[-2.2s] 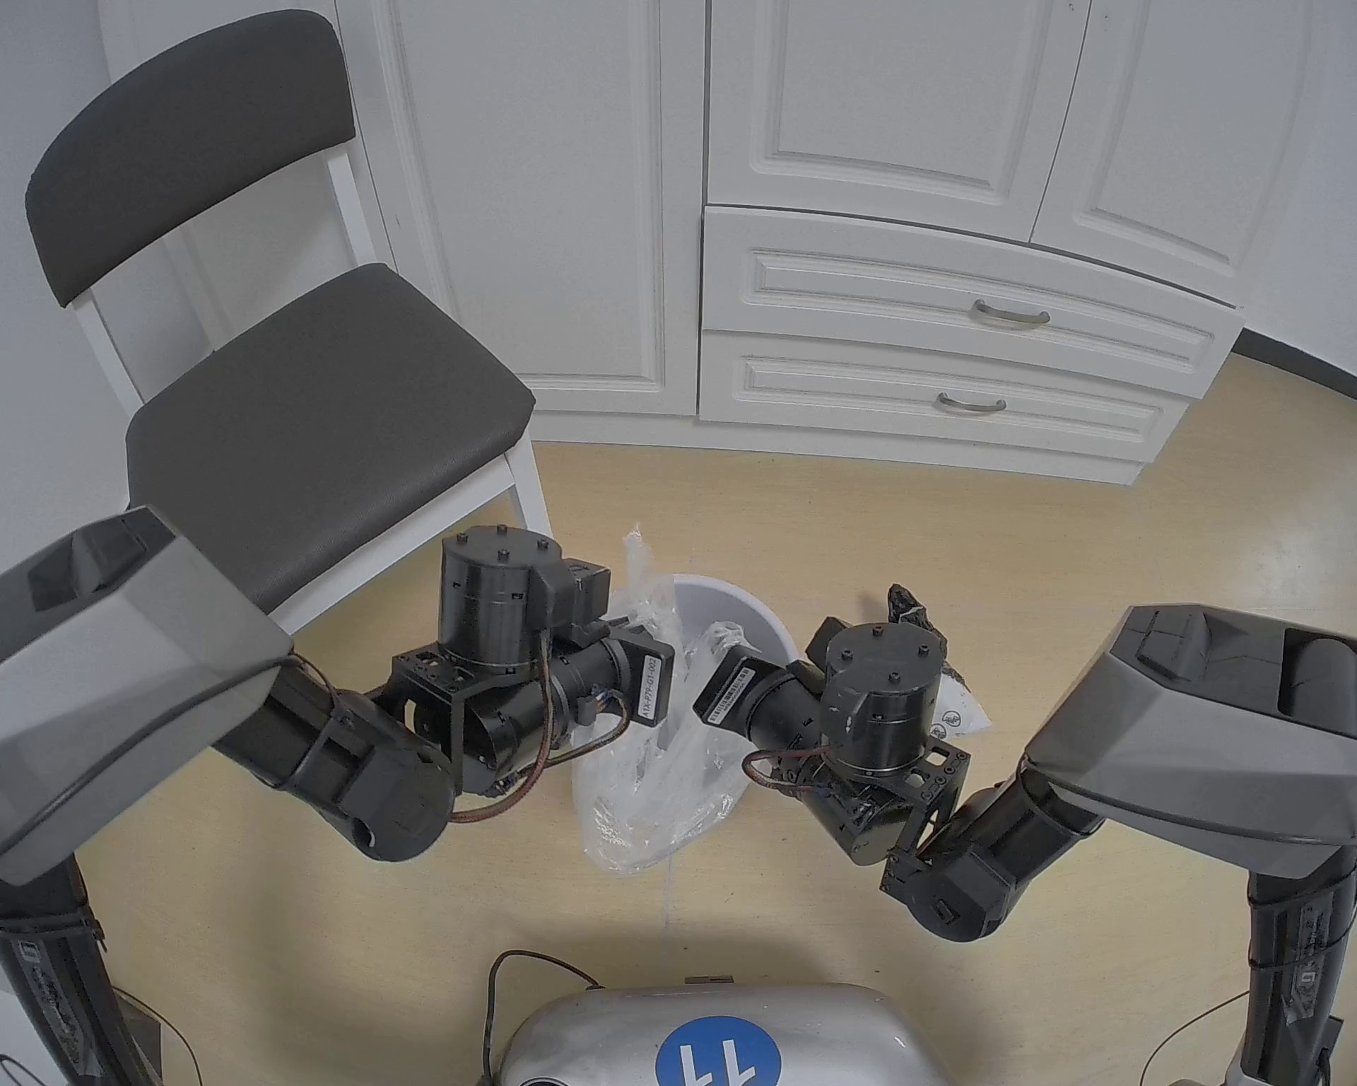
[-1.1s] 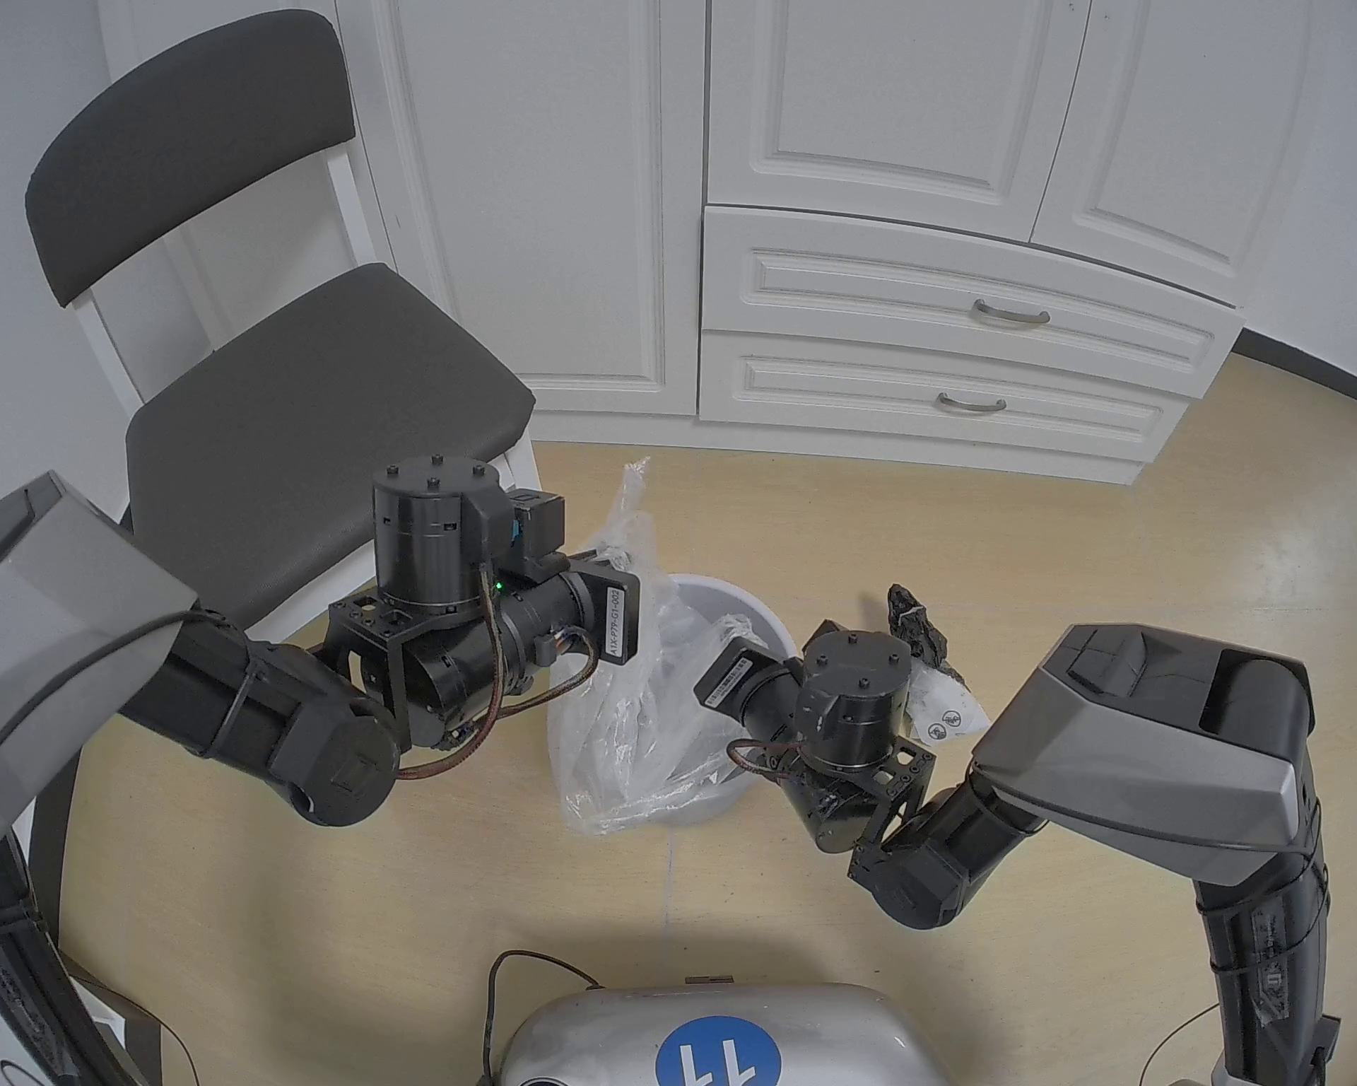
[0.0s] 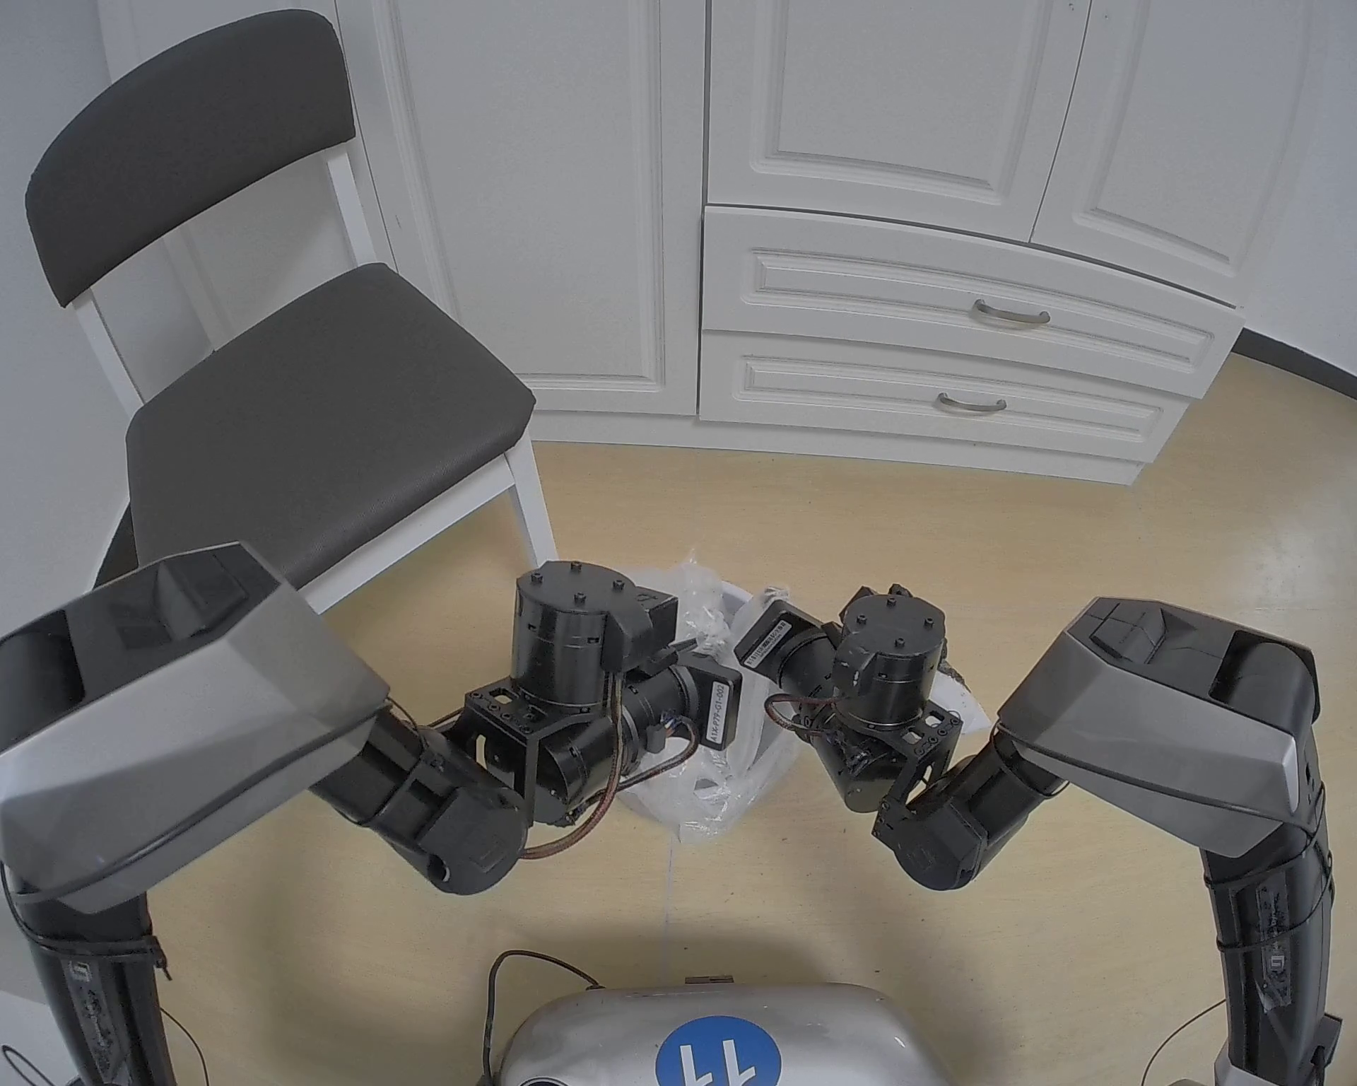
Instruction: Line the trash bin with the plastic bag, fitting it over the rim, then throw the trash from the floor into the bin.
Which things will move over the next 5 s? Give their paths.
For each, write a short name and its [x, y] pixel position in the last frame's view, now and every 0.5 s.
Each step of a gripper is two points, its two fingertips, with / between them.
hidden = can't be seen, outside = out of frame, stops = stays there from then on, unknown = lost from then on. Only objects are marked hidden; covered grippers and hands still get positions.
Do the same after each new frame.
clear plastic bag: [698, 700] [691, 700] [751, 691] [731, 697] [705, 698] [693, 701] [681, 706] [671, 688] [674, 675] [675, 698] [679, 708]
robot's left gripper: [714, 641]/[720, 643] [684, 623]/[690, 624] [711, 625]/[717, 625] [704, 617]/[710, 618] [647, 601]/[652, 601] [600, 612]/[605, 613] [564, 630]/[570, 631] [549, 619]/[554, 620] [518, 610]/[523, 611] [506, 612]/[511, 613] [489, 620]/[493, 621]
robot's right gripper: [769, 595]/[773, 597] [768, 599]/[773, 601] [787, 547]/[791, 550] [754, 579]/[758, 581] [722, 644]/[727, 645] [756, 626]/[760, 628] [756, 625]/[761, 627] [768, 615]/[773, 618] [820, 592]/[825, 594] [845, 669]/[850, 668] [875, 694]/[880, 693]

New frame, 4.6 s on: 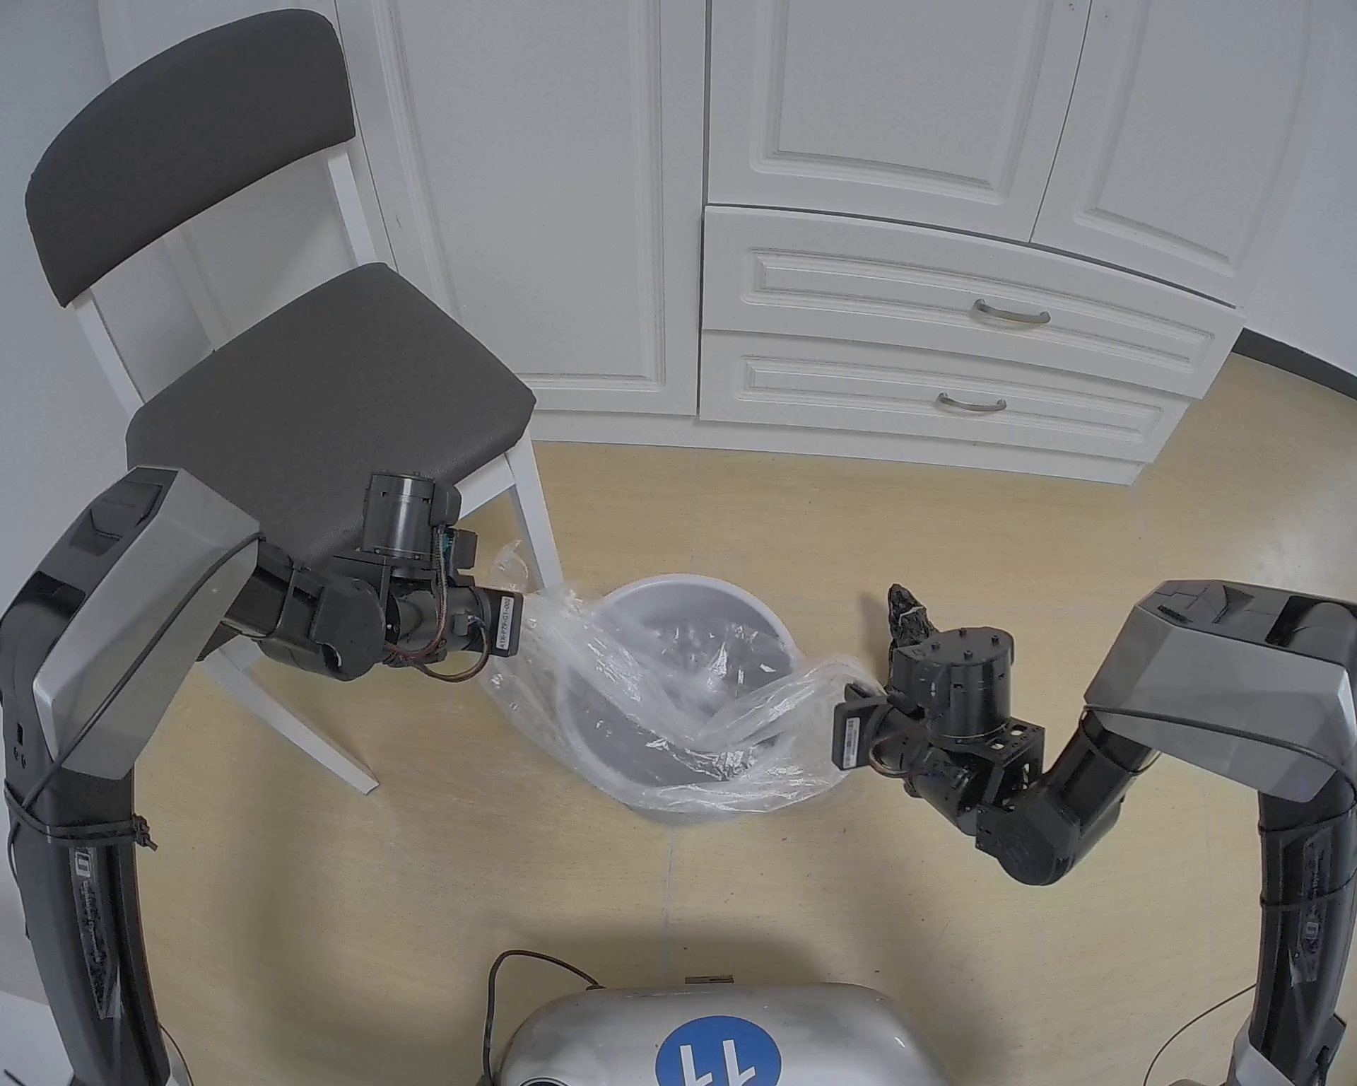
clear plastic bag: [674, 704] [681, 708] [689, 705] [691, 706] [696, 722] [693, 733] [686, 736] [683, 731] stops
robot's left gripper: [500, 611]/[505, 612] [486, 622]/[491, 623] [474, 634]/[478, 635] [473, 638]/[477, 640] [461, 650]/[465, 653] [468, 677]/[472, 679] [491, 696]/[495, 699] [527, 640]/[532, 642] [508, 671]/[512, 673] [493, 672]/[497, 673] [497, 671]/[501, 672]
robot's right gripper: [852, 690]/[857, 689] [881, 694]/[886, 694] [911, 728]/[916, 727] [936, 742]/[941, 740] [954, 761]/[959, 759] [925, 788]/[930, 786] [883, 760]/[888, 759] [868, 696]/[873, 696] [878, 724]/[883, 724] [870, 753]/[875, 752] [835, 739]/[896, 731]

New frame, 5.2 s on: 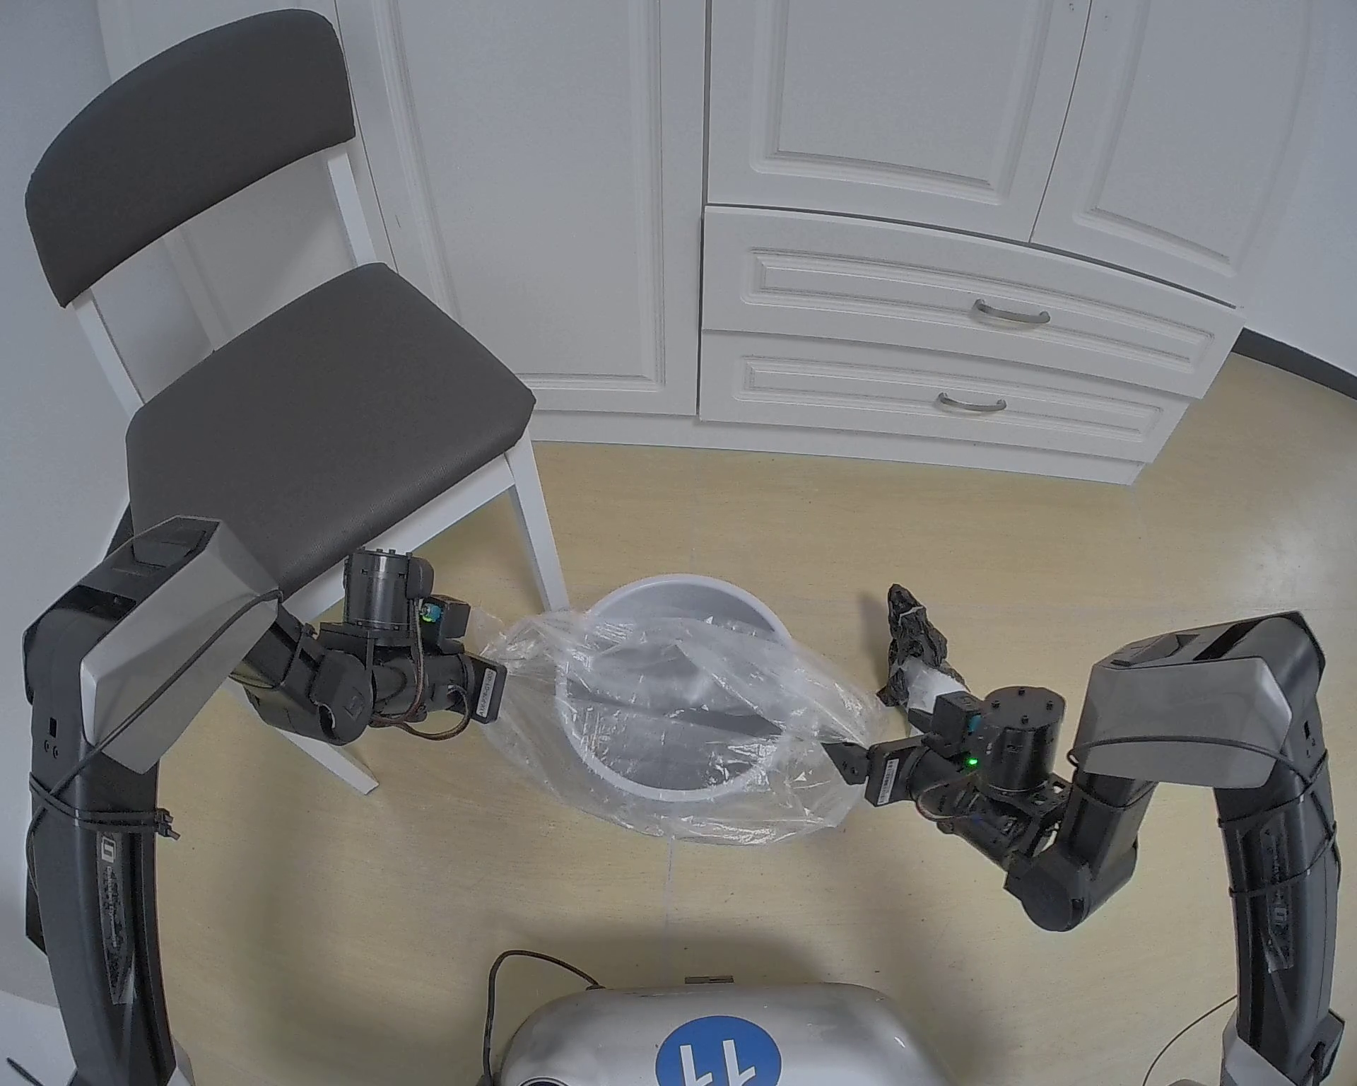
clear plastic bag: [678, 721] [702, 734] [699, 729] [701, 742] [699, 748] [675, 733] [657, 708] [661, 697] [664, 710] [672, 705] [681, 687]
robot's left gripper: [495, 667]/[500, 669] [492, 663]/[496, 665] [483, 661]/[488, 662] [485, 659]/[489, 661] [497, 660]/[501, 662] [512, 611]/[516, 612] [514, 573]/[519, 574] [513, 568]/[518, 569] [512, 580]/[517, 581] [514, 630]/[529, 635] [468, 651]/[555, 678]
robot's right gripper: [826, 732]/[910, 715] [873, 788]/[932, 755] [894, 787]/[953, 749] [931, 739]/[991, 697] [931, 671]/[1019, 636] [722, 713]/[837, 649] [602, 780]/[706, 715] [633, 755]/[704, 715] [714, 642]/[719, 640] [746, 567]/[751, 565] [756, 548]/[762, 546]

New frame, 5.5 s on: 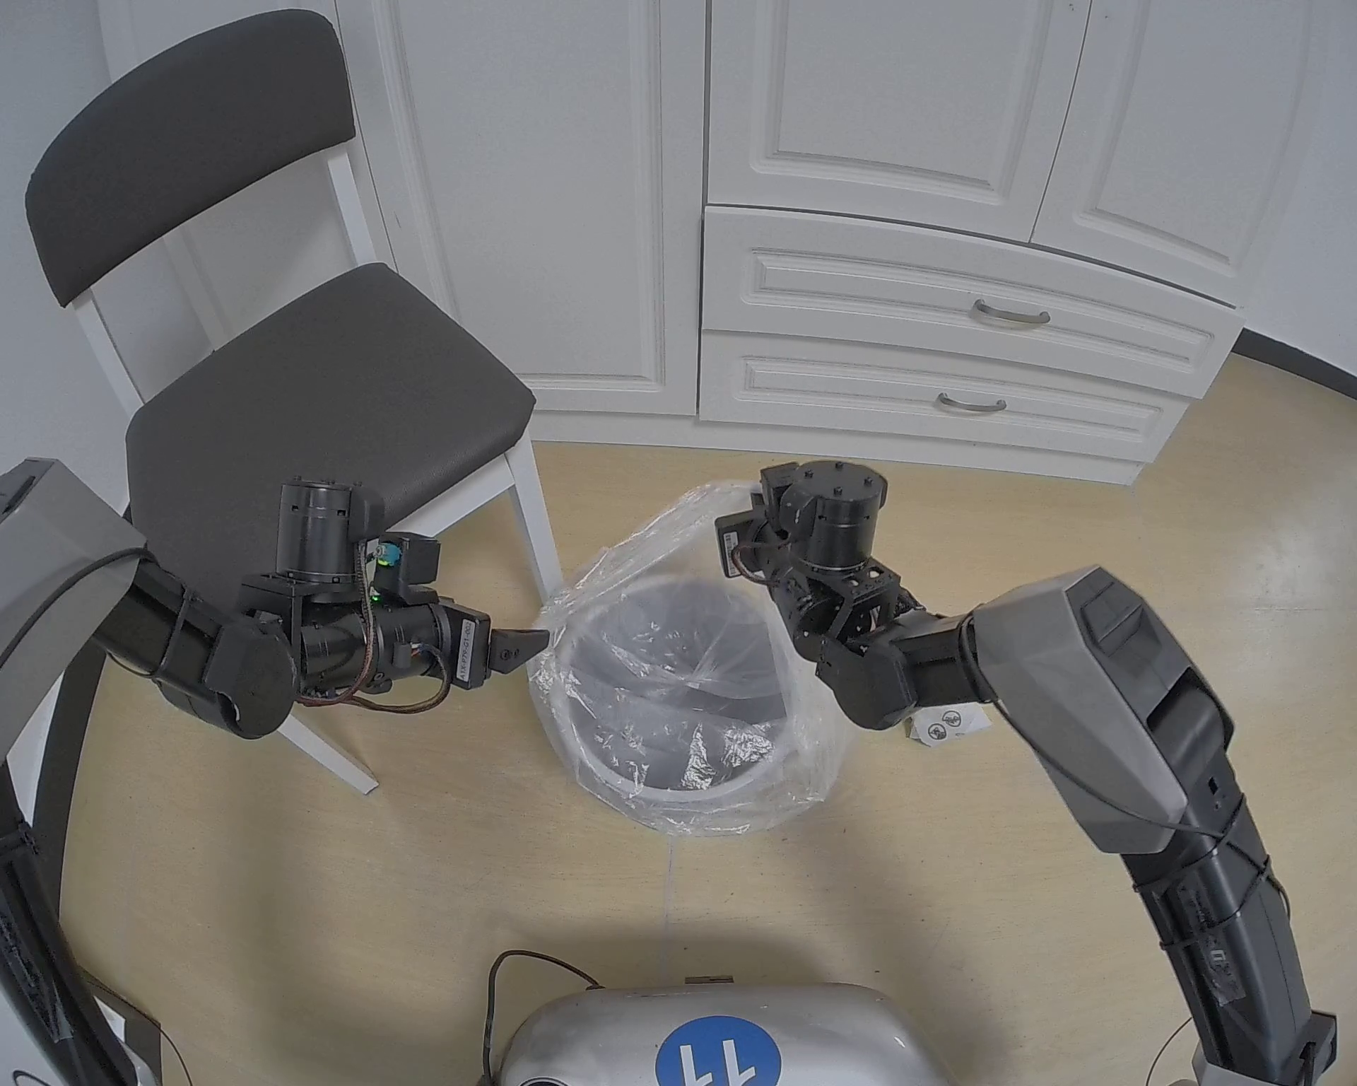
clear plastic bag: [691, 670] [669, 672] [647, 675] [674, 675] [684, 669] [685, 672] [684, 677] [684, 677] [690, 662] [693, 657] [688, 672]
robot's left gripper: [452, 605]/[543, 635] [449, 585]/[542, 615] [460, 594]/[553, 628] [463, 595]/[556, 630] [472, 609]/[563, 647] [489, 613]/[580, 650] [504, 600]/[596, 619] [504, 597]/[595, 611] [491, 569]/[583, 571] [491, 565]/[580, 562] [478, 584]/[564, 581]
robot's right gripper: [759, 489]/[764, 488] [757, 494]/[762, 493] [674, 484]/[680, 483] [733, 493]/[738, 492] [728, 490]/[806, 481] [703, 567]/[799, 542] [744, 683]/[846, 645] [783, 687]/[885, 663] [825, 623]/[922, 618] [829, 571]/[918, 587] [826, 575]/[908, 598]

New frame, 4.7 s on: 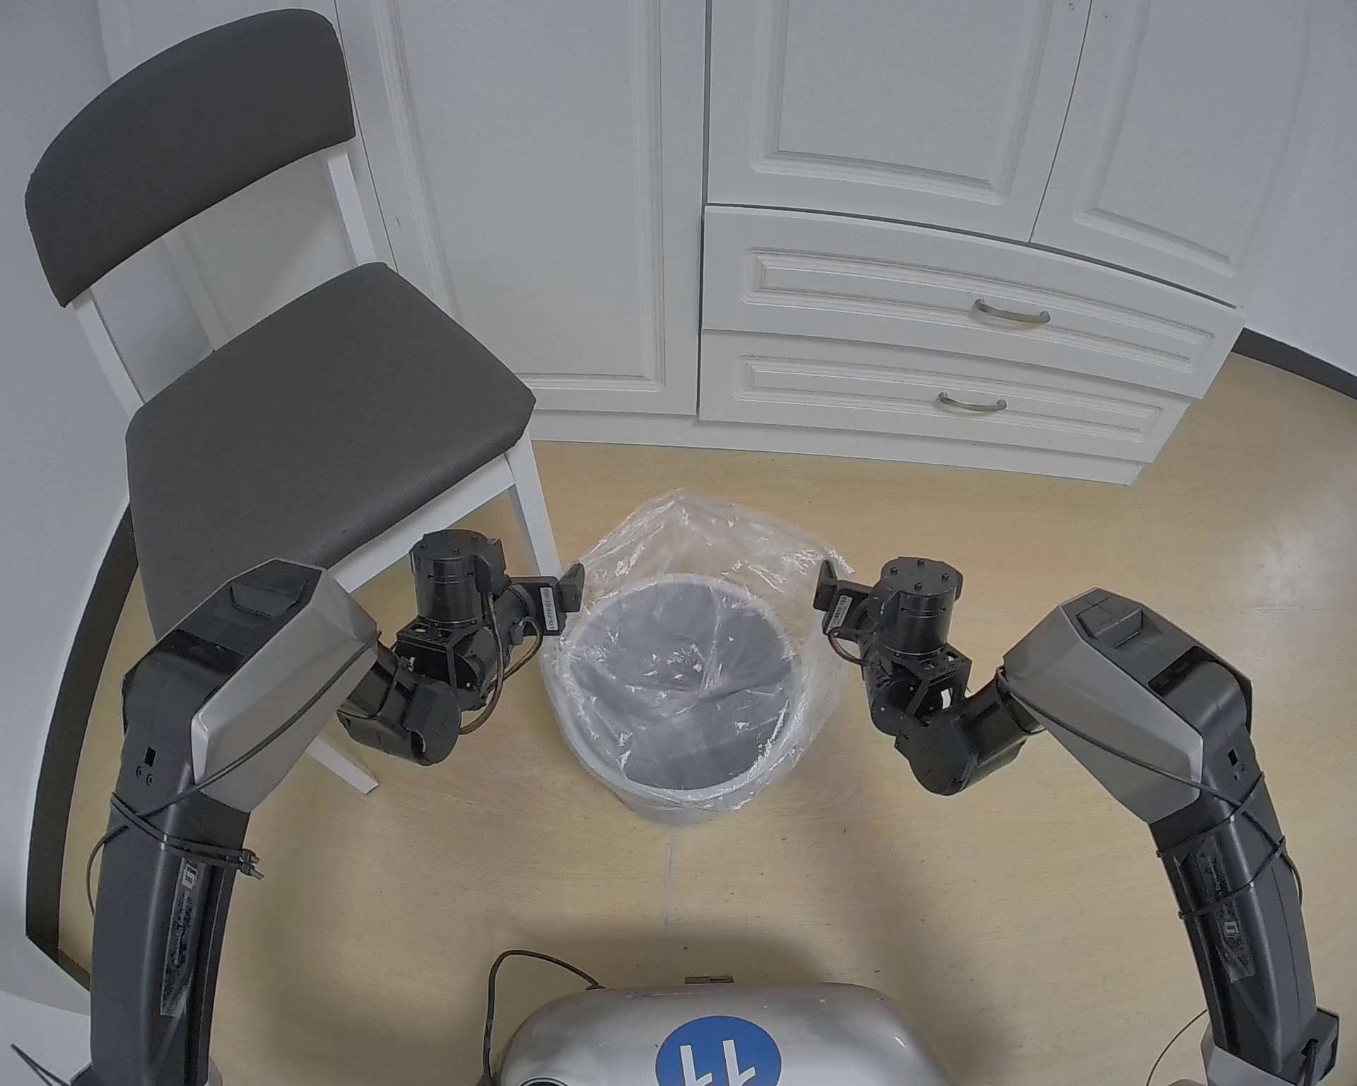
clear plastic bag: [693, 658] [685, 681] [679, 701] [676, 703] [676, 703] [673, 706] stops
robot's left gripper: [488, 571]/[576, 568] [475, 599]/[560, 596] [461, 631]/[545, 630] [457, 634]/[541, 633] [442, 614]/[530, 616] [425, 641]/[512, 664] [442, 672]/[525, 696] [478, 709]/[560, 726] [465, 710]/[547, 736] [440, 685]/[523, 715] [433, 664]/[519, 695]
robot's right gripper: [830, 565]/[916, 586] [824, 582]/[905, 605] [826, 615]/[906, 635] [823, 632]/[901, 652] [841, 627]/[926, 642] [817, 704]/[899, 713] [798, 695]/[874, 721] [809, 711]/[886, 734] [819, 669]/[909, 679] [740, 654]/[837, 665] [737, 751]/[835, 746]

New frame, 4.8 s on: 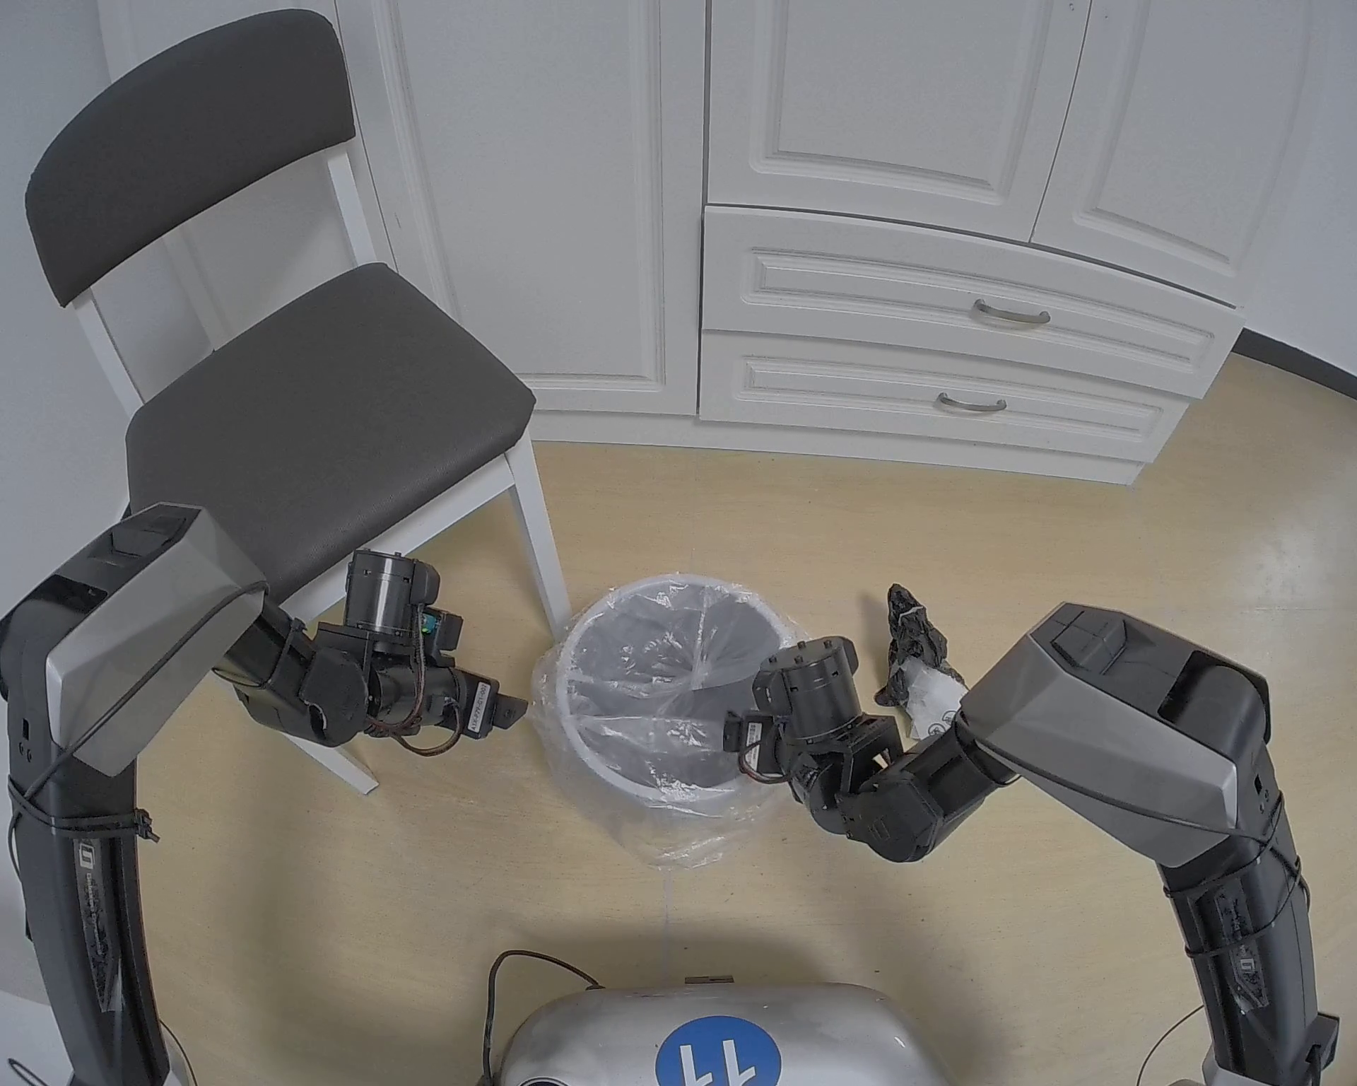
clear plastic bag: [676, 713] [678, 717] [685, 717] [686, 717] [686, 717] [687, 717] [689, 717] [701, 723] [702, 728] [678, 706] [719, 734]
round white trash bin: [678, 698] [678, 698] [678, 698] [678, 698] [678, 698] [678, 698] [678, 698] [703, 704] [710, 706] [678, 694] [719, 717]
robot's left gripper: [435, 673]/[520, 703] [439, 652]/[527, 684] [488, 655]/[581, 685] [530, 672]/[626, 690] [517, 702]/[611, 735] [521, 704]/[614, 750] [533, 698]/[624, 738] [528, 705]/[620, 753] [521, 679]/[611, 724] [524, 682]/[614, 719] [548, 704]/[639, 736]
robot's right gripper: [735, 713]/[832, 715] [711, 792]/[811, 780] [670, 824]/[774, 812] [713, 730]/[814, 735] [708, 723]/[805, 736] [693, 753]/[790, 764] [687, 753]/[791, 757] [697, 738]/[793, 746] [713, 741]/[814, 743] [691, 710]/[794, 716] [691, 759]/[789, 760]

